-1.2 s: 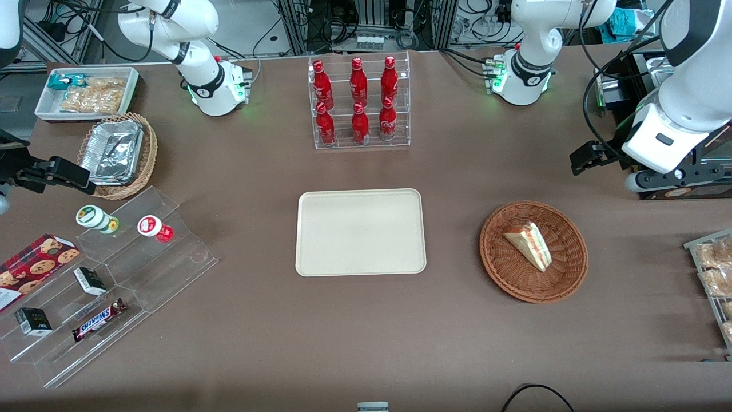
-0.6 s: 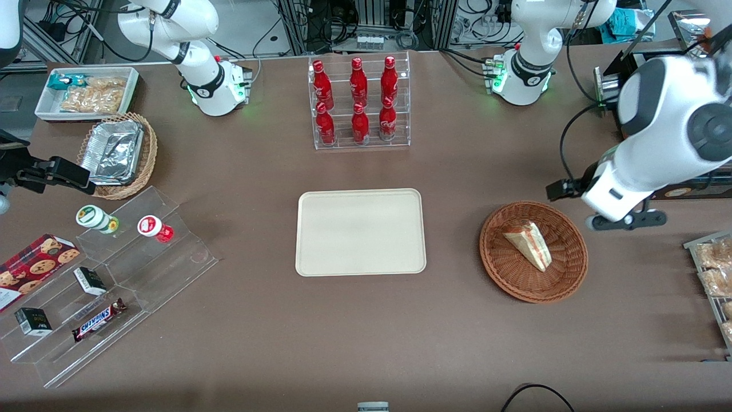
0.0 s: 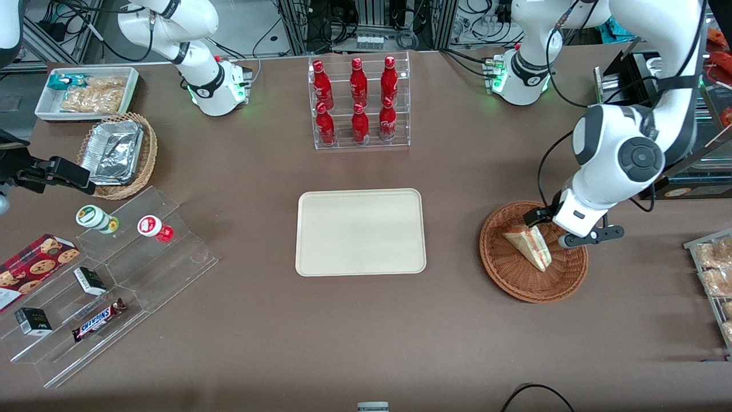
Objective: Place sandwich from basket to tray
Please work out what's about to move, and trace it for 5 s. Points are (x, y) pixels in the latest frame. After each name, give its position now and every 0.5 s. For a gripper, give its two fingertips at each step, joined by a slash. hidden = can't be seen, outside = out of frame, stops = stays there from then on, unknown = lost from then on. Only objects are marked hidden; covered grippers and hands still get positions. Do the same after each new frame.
triangular sandwich: (530, 245) (530, 245) (529, 245) (525, 246) (484, 247) (419, 244) (376, 237) (360, 231) stops
gripper: (531, 225)/(564, 218) (527, 243)/(544, 220) (522, 247)/(533, 229) (523, 241)/(530, 235) (484, 231)/(489, 230) (414, 230)/(420, 229) (372, 225)/(377, 224) (358, 220)/(363, 219) (355, 220)/(366, 218) (349, 213)/(382, 207) (407, 215)/(440, 204)

